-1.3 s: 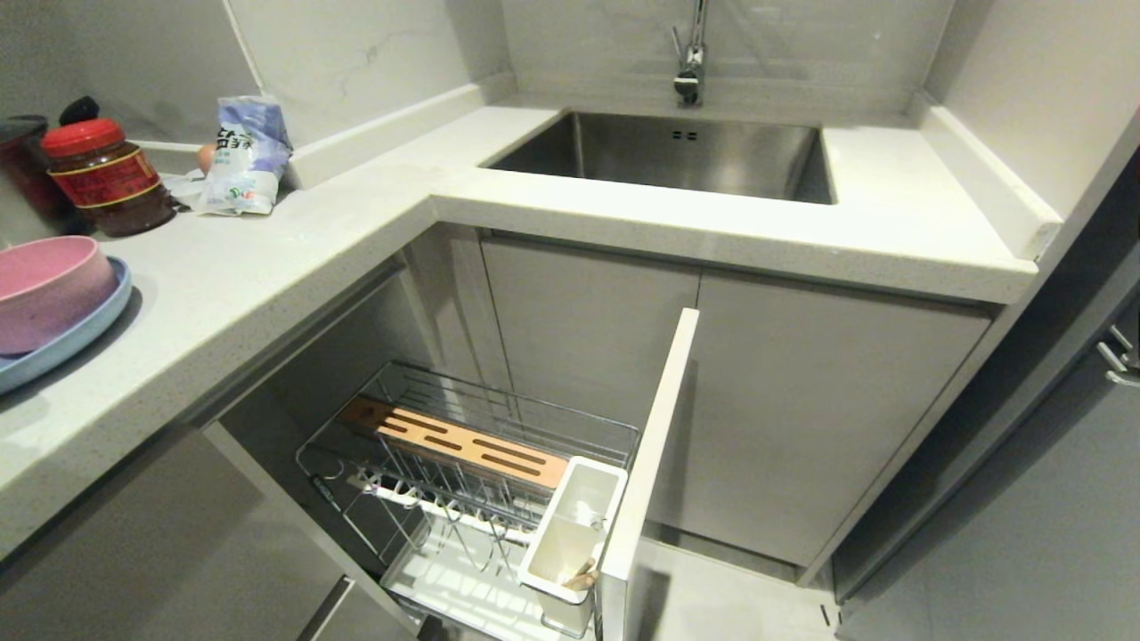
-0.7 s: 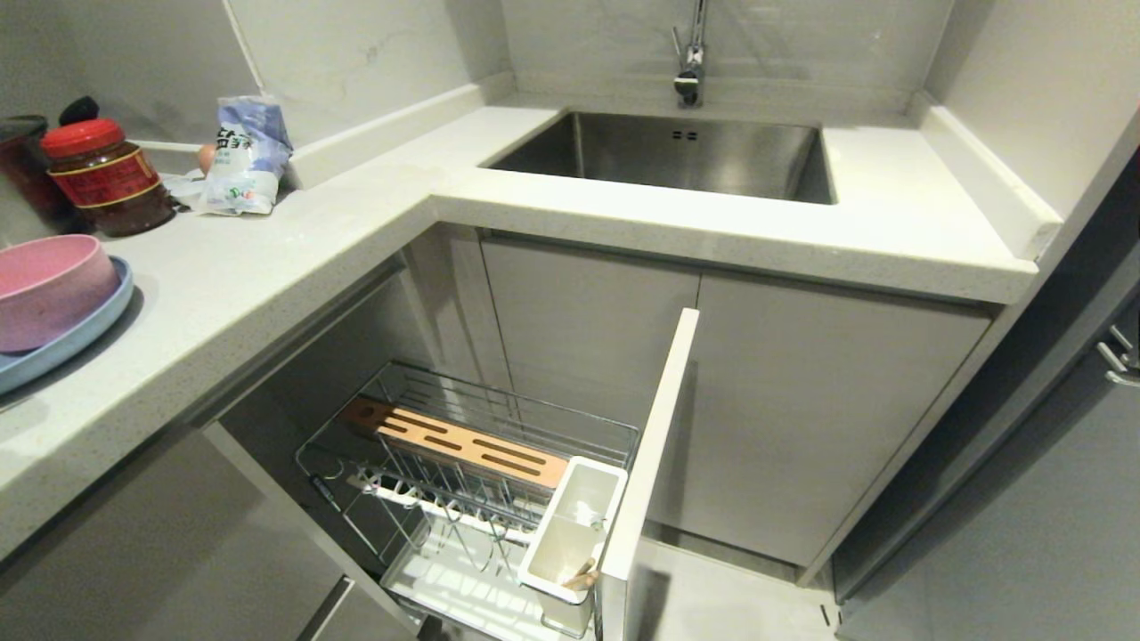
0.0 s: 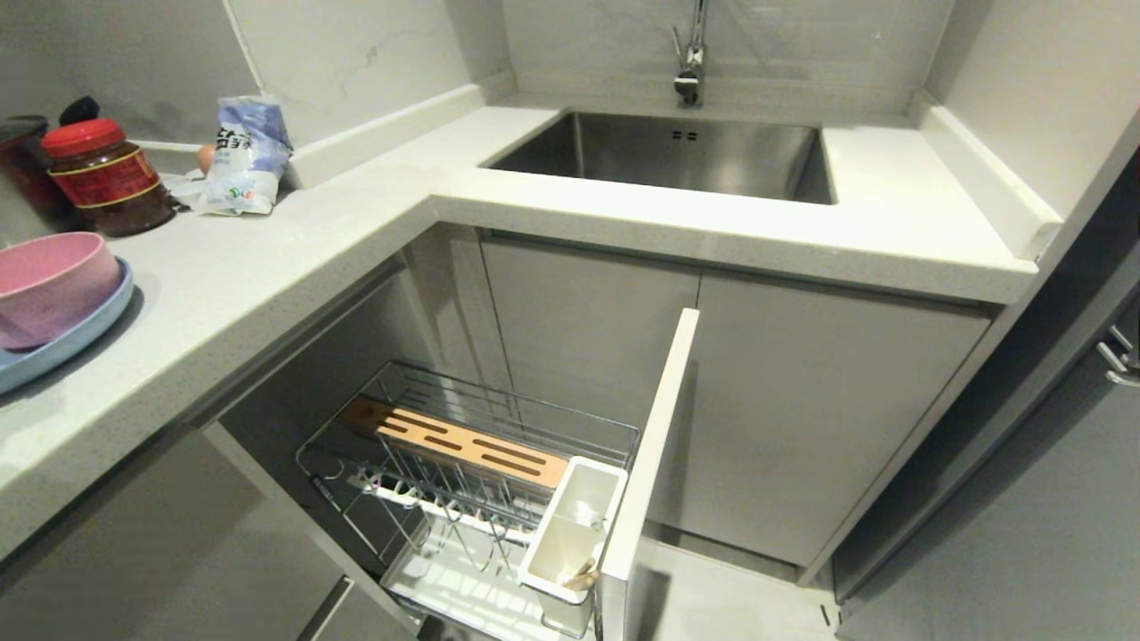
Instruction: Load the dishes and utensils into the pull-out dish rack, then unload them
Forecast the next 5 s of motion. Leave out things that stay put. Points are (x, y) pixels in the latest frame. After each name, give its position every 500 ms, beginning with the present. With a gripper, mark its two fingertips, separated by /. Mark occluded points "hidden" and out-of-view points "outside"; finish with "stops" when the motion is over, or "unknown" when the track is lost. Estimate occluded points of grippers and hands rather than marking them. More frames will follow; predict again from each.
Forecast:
pull-out wire dish rack with grey front panel: (506, 499) (506, 499) (506, 499) (506, 499) (506, 499) (480, 492) (434, 479) (387, 464) (356, 447) stops
left gripper: outside outside (379, 91)/(370, 101) (493, 281)/(494, 278) (619, 438)/(627, 423) (606, 439)/(614, 423) (522, 419)/(532, 403) (427, 390)/(437, 376) (360, 367)/(371, 354) (309, 316)/(319, 303) (185, 217)/(196, 203)

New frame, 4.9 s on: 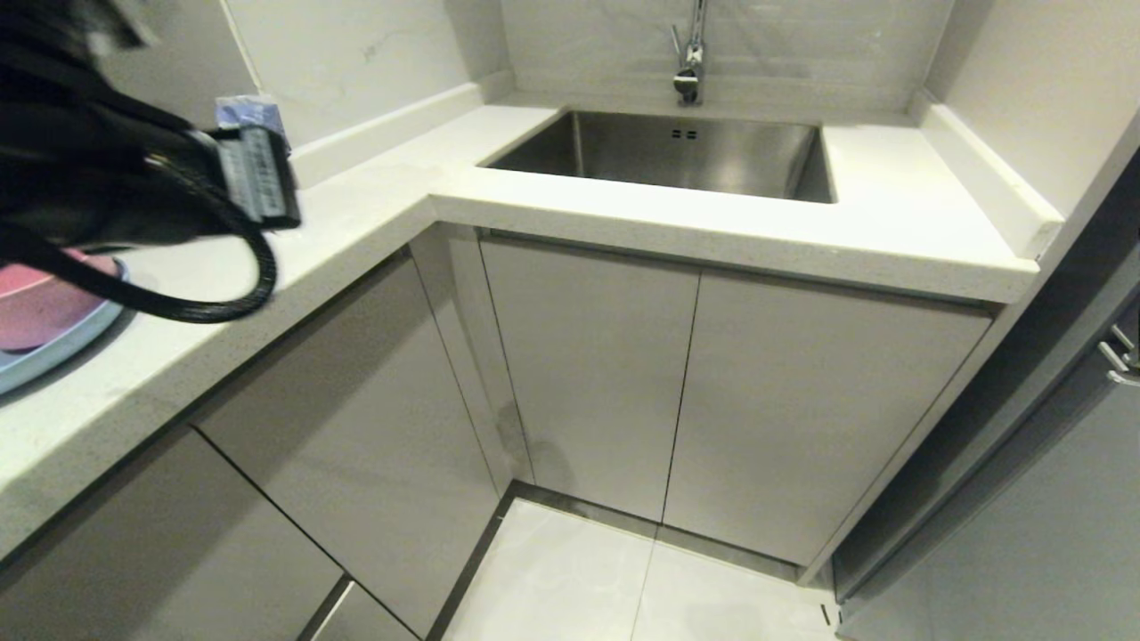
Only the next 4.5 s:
pull-out wire dish rack with grey front panel: (351, 443) (351, 443) (351, 443) (351, 444) (354, 447) (374, 471) (391, 497) (404, 515) (412, 528) (419, 538)

